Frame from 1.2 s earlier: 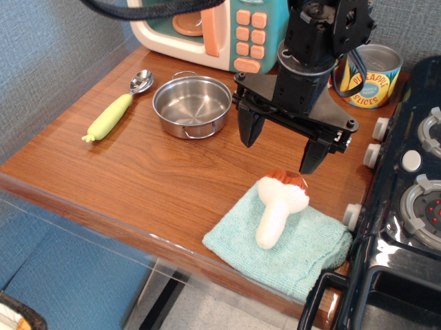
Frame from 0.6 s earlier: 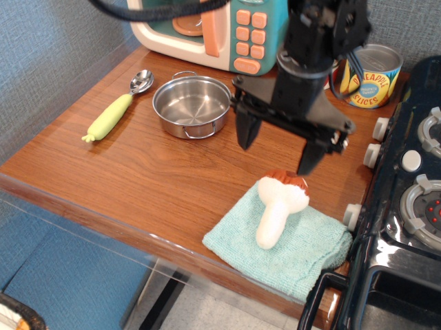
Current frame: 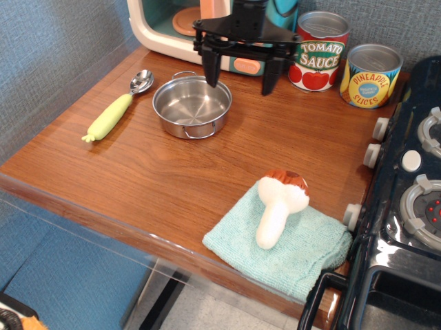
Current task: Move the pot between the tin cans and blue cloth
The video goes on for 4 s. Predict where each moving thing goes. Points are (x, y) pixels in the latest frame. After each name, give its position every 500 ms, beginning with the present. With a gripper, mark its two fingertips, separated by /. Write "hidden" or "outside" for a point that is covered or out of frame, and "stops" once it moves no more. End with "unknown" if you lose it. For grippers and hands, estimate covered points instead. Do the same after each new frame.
small steel pot: (192, 107) (192, 107) (194, 107) (201, 97) (229, 93) (276, 113) (288, 133) stops
black robot gripper: (212, 87)/(265, 95) (204, 106)/(246, 112) (216, 123)/(240, 127) (232, 110)/(243, 115) (261, 105)/(271, 111) (308, 131)/(317, 137) (317, 153)/(327, 159) (308, 140)/(337, 150) (297, 125)/(346, 139)

